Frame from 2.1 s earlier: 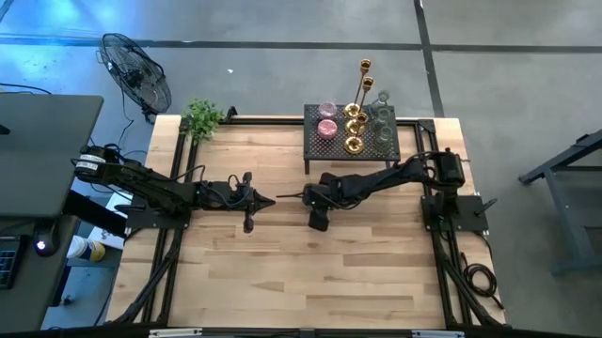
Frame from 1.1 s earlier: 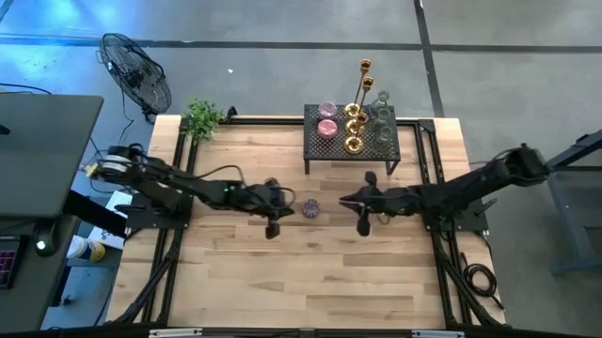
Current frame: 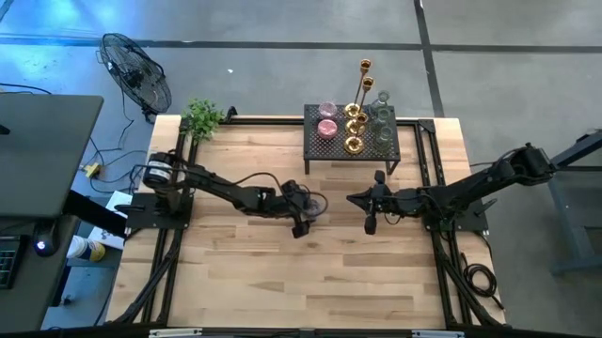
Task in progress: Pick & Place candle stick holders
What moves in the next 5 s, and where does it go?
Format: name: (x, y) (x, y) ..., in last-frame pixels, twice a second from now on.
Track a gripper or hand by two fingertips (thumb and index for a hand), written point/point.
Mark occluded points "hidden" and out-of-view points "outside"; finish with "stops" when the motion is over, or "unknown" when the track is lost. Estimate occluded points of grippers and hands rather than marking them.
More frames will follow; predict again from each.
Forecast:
purple glass candle holder: (310, 208) (310, 208) (310, 208) (311, 211) (312, 213) (314, 198) (318, 170) (320, 150) (319, 147) stops
robot's left gripper: (309, 197)/(316, 219) (310, 196)/(316, 217) (310, 198)/(316, 215) (312, 201)/(316, 218) (314, 202)/(318, 220) (316, 203)/(319, 220) (318, 164)/(324, 180) (317, 142)/(326, 156) (318, 138)/(327, 152) stops

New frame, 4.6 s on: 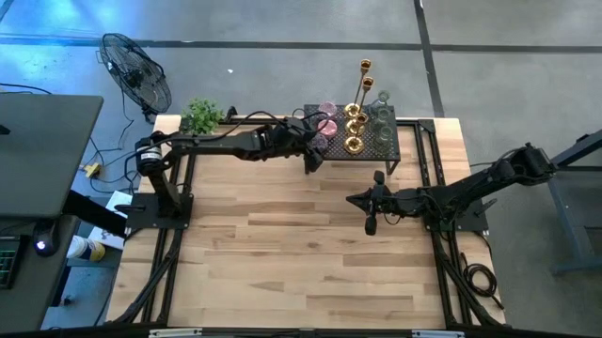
robot's left gripper: (316, 134)/(325, 147) (317, 135)/(328, 151) (315, 130)/(325, 147) (301, 139)/(305, 144) (311, 145)/(311, 145) (308, 145)/(308, 145) (277, 168)/(277, 168) (243, 169)/(243, 169) (234, 173)/(234, 173) (238, 176)/(238, 176) (238, 177)/(238, 177)
robot's right gripper: (346, 199)/(346, 199) (346, 199)/(346, 199) (346, 199)/(346, 199) (346, 199)/(346, 199) (346, 199)/(346, 199) (346, 199)/(346, 199) (356, 203)/(356, 203) (367, 192)/(367, 192) (380, 175)/(380, 175) (387, 155)/(387, 155) (388, 153)/(388, 153)

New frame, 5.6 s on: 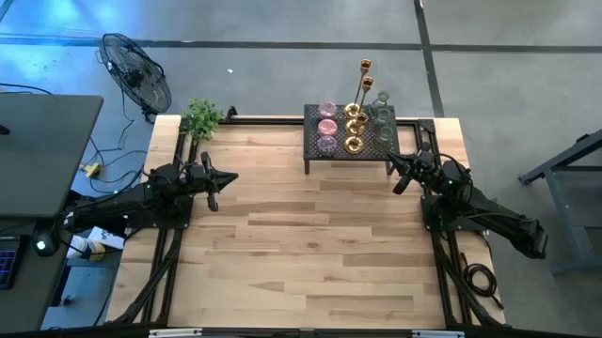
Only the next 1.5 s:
human hand: outside outside (49, 284)/(32, 257) (55, 261)/(44, 237)

